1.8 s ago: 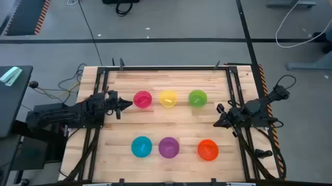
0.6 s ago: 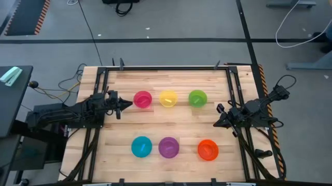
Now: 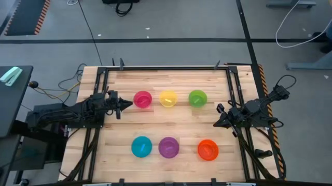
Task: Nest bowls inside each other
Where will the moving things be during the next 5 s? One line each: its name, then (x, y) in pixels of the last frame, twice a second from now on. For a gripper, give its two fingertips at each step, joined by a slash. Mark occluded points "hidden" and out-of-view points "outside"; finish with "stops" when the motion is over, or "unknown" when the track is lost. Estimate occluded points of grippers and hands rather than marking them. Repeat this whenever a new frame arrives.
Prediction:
robot's left gripper: (133, 103)/(133, 104) (133, 103)/(133, 104) (133, 103)/(133, 103) (133, 103)/(133, 104) (133, 103)/(133, 104) (133, 100)/(133, 101) (132, 96)/(132, 97) (136, 87)/(136, 88) (140, 86)/(140, 88) stops
robot's right gripper: (213, 126)/(213, 125) (213, 126)/(213, 125) (213, 126)/(213, 125) (213, 126)/(213, 125) (213, 126)/(213, 125) (212, 123)/(212, 123) (211, 103)/(211, 103) (209, 96)/(210, 95) (207, 90)/(208, 89) (203, 93)/(204, 92) (201, 93)/(202, 92)

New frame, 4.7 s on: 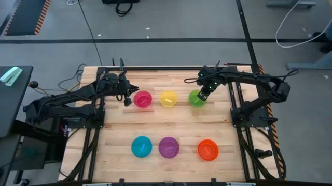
green bowl: (198, 99) (198, 98) (199, 97) (199, 97) (200, 97) (200, 97) (192, 96) (182, 95) (172, 93) (171, 98) (173, 104)
yellow bowl: (168, 98) (168, 98) (168, 98) (168, 98) (168, 98) (168, 98) (168, 98) (168, 98) (168, 98) (170, 101) (172, 106)
robot's right gripper: (202, 94)/(203, 93) (202, 92)/(203, 91) (204, 90)/(205, 89) (204, 91)/(205, 90) (205, 94)/(206, 93) (203, 92)/(203, 92) (196, 89)/(196, 89) (184, 83)/(184, 83) (173, 86)/(173, 86) (173, 90)/(173, 90) (175, 98)/(175, 98)

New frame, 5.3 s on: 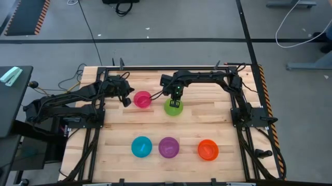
robot's left gripper: (135, 89)/(135, 89) (135, 89)/(135, 89) (134, 89)/(135, 90) (134, 89)/(135, 90) (136, 93)/(136, 94) (138, 98)/(138, 100) (134, 90)/(134, 91) (138, 92)/(139, 93) stops
robot's right gripper: (175, 100)/(175, 100) (173, 101)/(173, 101) (174, 103)/(174, 103) (174, 103)/(174, 102) (174, 101)/(175, 99) (176, 96)/(177, 94) (180, 98)/(180, 96) stops

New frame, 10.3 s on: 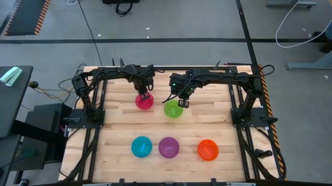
green bowl: (173, 109) (173, 109) (173, 109) (173, 109) (173, 109) (173, 109) (173, 109) (173, 109) (171, 110) (167, 112) (166, 113)
yellow bowl: (173, 109) (173, 109) (173, 109) (173, 109) (173, 109) (173, 109) (173, 109) (173, 109) (171, 110) (167, 113) (166, 113)
pink bowl: (144, 101) (144, 99) (145, 98) (146, 98) (151, 103) (160, 105) (163, 107) (162, 109) (160, 110) (163, 110) (165, 111)
robot's left gripper: (144, 91)/(144, 93) (143, 90)/(143, 92) (144, 91)/(144, 91) (144, 91)/(144, 91) (152, 93)/(152, 93) (164, 95)/(164, 95) (167, 97)/(167, 97) (162, 99)/(162, 99) (160, 99)/(160, 100) (162, 99)/(162, 99) (165, 103)/(165, 103)
robot's right gripper: (181, 97)/(181, 94) (181, 97)/(181, 94) (181, 97)/(181, 94) (192, 102)/(192, 100) (199, 103)/(199, 101) (204, 110)/(205, 108) (192, 105)/(193, 103) (185, 103)/(185, 103) (179, 106)/(179, 106) (175, 107)/(175, 107) (180, 107)/(180, 107)

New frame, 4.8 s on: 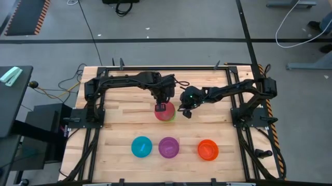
robot's left gripper: (165, 101)/(165, 102) (166, 102)/(166, 102) (165, 101)/(165, 101) (164, 103)/(164, 103) (163, 104)/(163, 104) (162, 103)/(162, 104) (162, 89)/(163, 91) (162, 76)/(162, 77) stops
robot's right gripper: (180, 107)/(180, 107) (181, 109)/(181, 109) (183, 110)/(183, 110) (183, 110)/(183, 110) (183, 110)/(183, 110) (183, 111)/(183, 110) (191, 116)/(191, 115) (197, 125)/(198, 124) (203, 132)/(204, 131) (212, 142)/(213, 141) (213, 143)/(214, 142)

